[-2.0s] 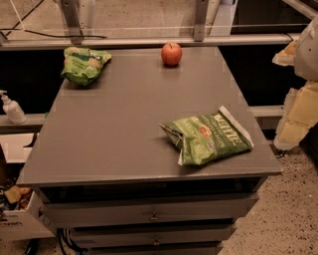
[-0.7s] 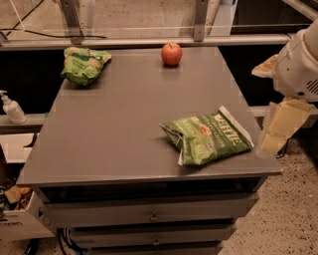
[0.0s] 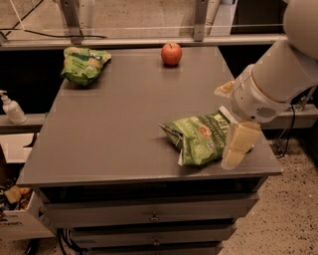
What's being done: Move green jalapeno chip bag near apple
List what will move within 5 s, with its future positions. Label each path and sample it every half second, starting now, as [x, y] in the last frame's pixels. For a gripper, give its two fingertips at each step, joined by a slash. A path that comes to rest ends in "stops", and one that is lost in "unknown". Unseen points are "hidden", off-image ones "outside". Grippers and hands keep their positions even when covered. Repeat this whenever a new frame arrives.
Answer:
green jalapeno chip bag: [208, 137] [208, 137] [208, 136] [207, 127] [207, 117] [208, 108] [213, 102] [217, 86] [222, 69] [224, 58] [221, 58]
robot gripper: [227, 166]/[215, 92] [211, 168]/[199, 101] [204, 164]/[195, 108] [201, 145]/[194, 104] [198, 126]/[194, 99] [198, 111]/[196, 95] [203, 105]/[201, 90] [209, 87]/[207, 73] [214, 70]/[214, 56] [217, 59]/[217, 45] [215, 60]/[215, 46]

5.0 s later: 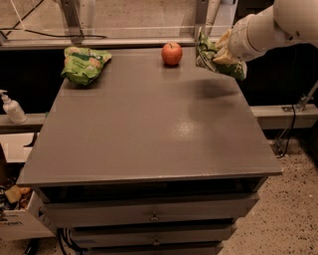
green jalapeno chip bag: [221, 58] [216, 56] [212, 56] [209, 57] [206, 59] [204, 60] [201, 63] stops
robot gripper: [215, 60]/[215, 46] [210, 60]/[211, 45] [206, 62]/[206, 47] [203, 64]/[203, 50] [200, 66]/[199, 52] [198, 70]/[197, 50] [196, 75]/[194, 37] [196, 76]/[195, 33] [196, 76]/[195, 33] [196, 76]/[195, 32] [196, 76]/[194, 38]

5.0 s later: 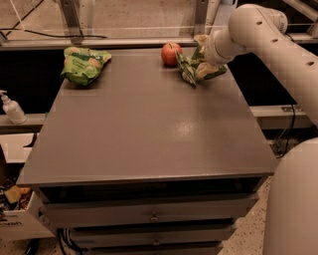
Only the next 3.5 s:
robot gripper: [196, 76]/[194, 38] [196, 76]/[195, 36] [196, 77]/[194, 34] [196, 78]/[193, 37] [195, 79]/[192, 37] [197, 77]/[193, 30] [204, 71]/[198, 11] [214, 68]/[209, 6]

